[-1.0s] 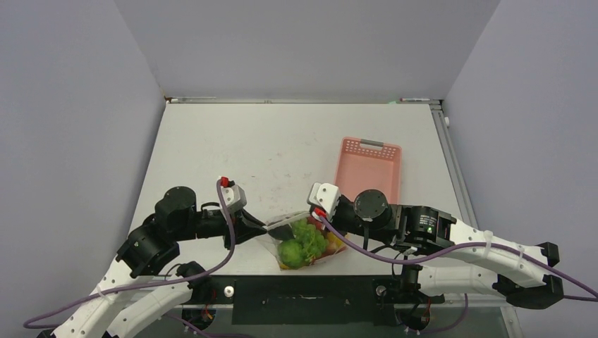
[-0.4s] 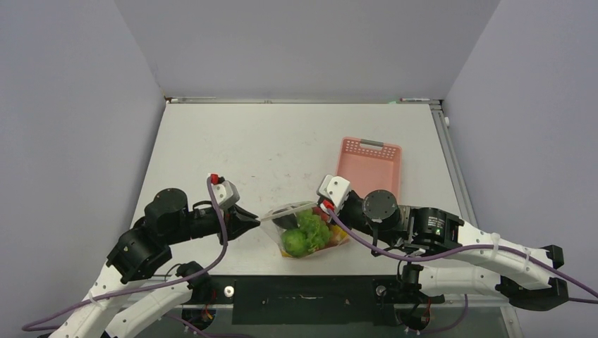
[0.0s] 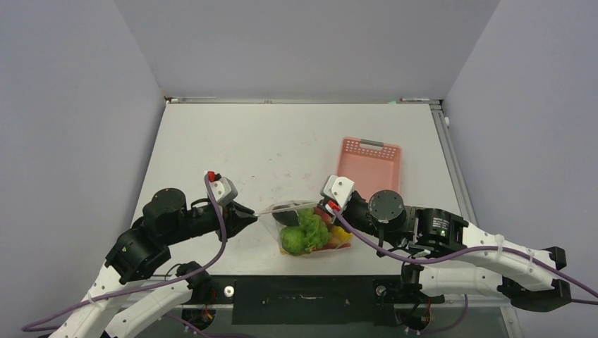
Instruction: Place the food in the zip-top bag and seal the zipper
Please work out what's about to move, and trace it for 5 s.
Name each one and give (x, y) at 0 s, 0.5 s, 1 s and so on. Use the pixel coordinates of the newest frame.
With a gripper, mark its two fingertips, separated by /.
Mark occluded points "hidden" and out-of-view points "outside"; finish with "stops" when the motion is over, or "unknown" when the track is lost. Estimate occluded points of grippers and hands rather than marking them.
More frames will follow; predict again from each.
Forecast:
clear zip-top bag of vegetables: (306, 229) (305, 237) (303, 244) (299, 248) (292, 242) (291, 244) (287, 239) (283, 233) (274, 218) (262, 193) (249, 168)
robot's left gripper: (256, 214)/(257, 216) (251, 197)/(261, 213) (265, 199)/(272, 226) (279, 209)/(280, 236) (283, 214)/(284, 236) (289, 225)/(289, 227) (289, 222)/(289, 222) (285, 216)/(285, 216) (280, 207)/(280, 207) (269, 181)/(269, 181) (242, 148)/(242, 148)
robot's right gripper: (318, 203)/(318, 203) (311, 213)/(311, 213) (305, 225)/(305, 225) (297, 228)/(297, 228) (290, 223)/(290, 223) (289, 222)/(289, 221) (292, 220)/(293, 216) (314, 203)/(325, 182) (323, 194)/(340, 172) (324, 193)/(342, 171) (319, 194)/(338, 171)

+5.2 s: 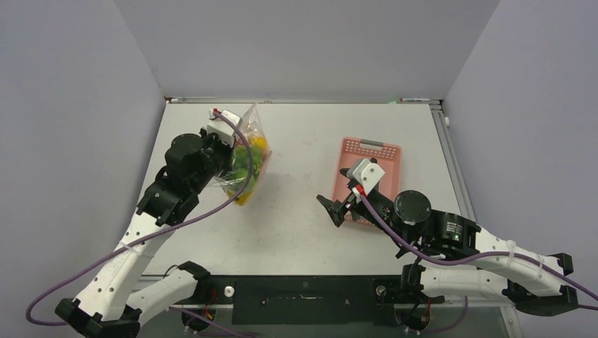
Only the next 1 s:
clear zip-top bag of vegetables: (245, 160) (241, 149) (264, 171)
robot's left gripper: (234, 139)/(234, 139) (234, 123)/(234, 123) (271, 155)/(271, 155)
robot's right gripper: (318, 195)/(338, 172) (322, 200)/(347, 174) (329, 199)/(353, 176)

